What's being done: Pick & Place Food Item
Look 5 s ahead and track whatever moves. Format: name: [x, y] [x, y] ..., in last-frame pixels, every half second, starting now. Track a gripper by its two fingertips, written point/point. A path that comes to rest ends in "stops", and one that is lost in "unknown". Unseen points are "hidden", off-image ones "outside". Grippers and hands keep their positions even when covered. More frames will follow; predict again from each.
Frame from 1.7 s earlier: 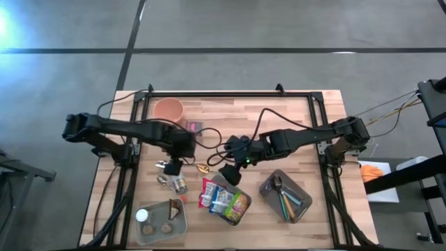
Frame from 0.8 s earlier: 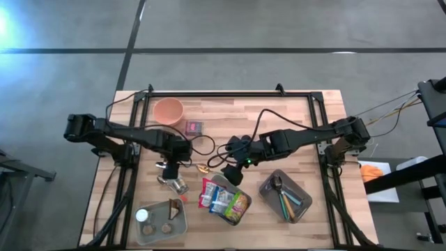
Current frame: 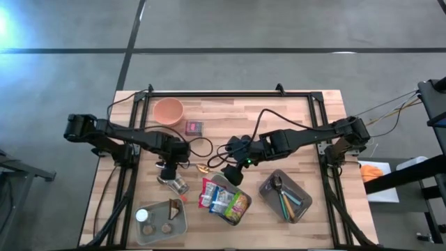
silver spoon: [174, 164] [175, 163] [175, 163] [181, 162] [195, 163] [203, 164] [205, 164] [204, 165] [204, 165] [205, 164] [212, 163]
robot's left gripper: [176, 161]/[176, 167] [175, 162]/[174, 167] [176, 164]/[176, 164] [181, 166]/[181, 166] [194, 167]/[194, 167] [208, 164]/[208, 164] [205, 166]/[205, 166] [205, 167]/[205, 167] [205, 167]/[205, 167] [205, 167]/[205, 167] [212, 161]/[210, 163]
robot's right gripper: [222, 170]/[229, 157] [222, 170]/[229, 157] [222, 170]/[229, 157] [224, 175]/[228, 159] [223, 164]/[224, 145] [224, 167]/[221, 149] [226, 168]/[222, 151] [224, 161]/[223, 154] [224, 156]/[223, 154] [224, 156]/[224, 156] [226, 159]/[226, 159]

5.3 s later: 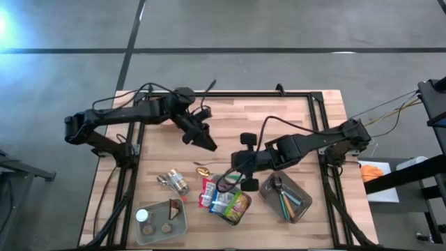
silver spoon: [217, 163] [239, 162] [266, 167] [280, 184] [284, 192] [284, 192] [283, 190] [280, 188] [278, 189] stops
robot's left gripper: [216, 149]/[214, 151] [210, 127]/[207, 131] [207, 122]/[204, 127] [209, 116]/[207, 120] [210, 112]/[207, 115] stops
robot's right gripper: [233, 163]/[233, 163] [255, 165]/[255, 165] [277, 177]/[277, 177] [292, 196]/[292, 196] [299, 206]/[300, 206] [304, 201]/[304, 201] [297, 199]/[297, 199] [292, 199]/[293, 199] [289, 200]/[289, 200] [288, 204]/[288, 204] [289, 205]/[289, 205]

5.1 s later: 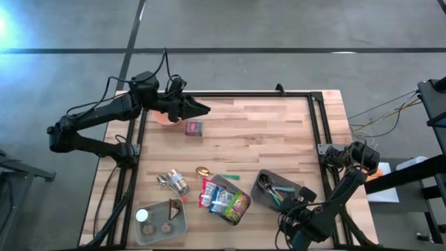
robot's right gripper: [289, 205]/[289, 205] [287, 207]/[290, 201] [285, 209]/[289, 201] [284, 207]/[289, 200] [279, 204]/[285, 197] [279, 204]/[284, 197] [281, 201]/[281, 200] [275, 202]/[276, 202] [275, 197]/[275, 197] stops

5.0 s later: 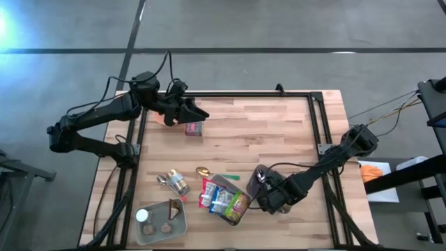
robot's left gripper: [209, 116]/[205, 119] [209, 117]/[205, 120] [208, 117]/[204, 120] [208, 120]/[203, 123] [202, 130]/[199, 133] [187, 131]/[186, 136] [166, 146]/[167, 151] [170, 163]/[167, 171] [179, 169]/[170, 182] stops
robot's right gripper: [273, 195]/[273, 195] [273, 195]/[273, 195] [271, 197]/[276, 193] [271, 198]/[280, 191] [265, 192]/[272, 183] [243, 167]/[249, 158] [234, 170]/[239, 161] [235, 176]/[240, 167] [236, 180]/[241, 170] [238, 185]/[242, 175] [238, 186]/[242, 176]

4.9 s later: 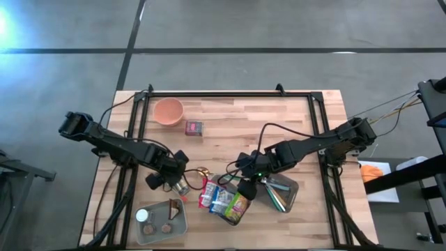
labeled spice jar: [178, 183] [178, 183] [178, 183] [179, 184] [181, 184] [182, 182] [182, 182] [184, 179] [192, 168] [200, 158] [208, 152]
robot's left gripper: [181, 170]/[168, 180] [181, 171]/[168, 181] [181, 171]/[168, 180] [178, 172]/[168, 179] [179, 171]/[169, 180] [178, 171]/[169, 180] [176, 172]/[168, 181] [176, 172]/[169, 182] [183, 162]/[177, 173] [195, 156]/[187, 167] [198, 154]/[192, 162]
robot's right gripper: [238, 186]/[242, 176] [238, 186]/[242, 176] [238, 186]/[242, 176] [237, 186]/[241, 176] [237, 186]/[241, 176] [237, 186]/[241, 176] [237, 186]/[241, 176] [237, 187]/[240, 176] [235, 172]/[235, 158] [225, 157]/[227, 141] [221, 165]/[221, 140]

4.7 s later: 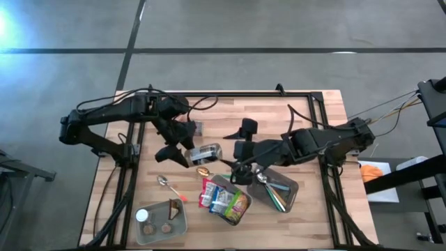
labeled spice jar: [203, 155] [212, 150] [220, 145] [222, 143] [223, 142] [223, 142] [223, 142] [225, 139] [230, 134] stops
robot's left gripper: [195, 156]/[188, 166] [202, 153]/[199, 156] [209, 154]/[207, 153] [209, 153]/[209, 151] [212, 149]/[209, 149] [217, 141]/[215, 141] [214, 142]/[211, 144] [203, 143]/[197, 145] [203, 122]/[201, 129] [202, 116]/[205, 118] [209, 125]/[215, 129]
robot's right gripper: [221, 159]/[223, 140] [222, 164]/[220, 141] [224, 149]/[222, 130] [225, 143]/[224, 130] [226, 142]/[227, 129] [226, 142]/[230, 128] [225, 144]/[230, 130] [225, 143]/[231, 128] [235, 139]/[244, 125] [234, 142]/[241, 127] [231, 146]/[238, 131]

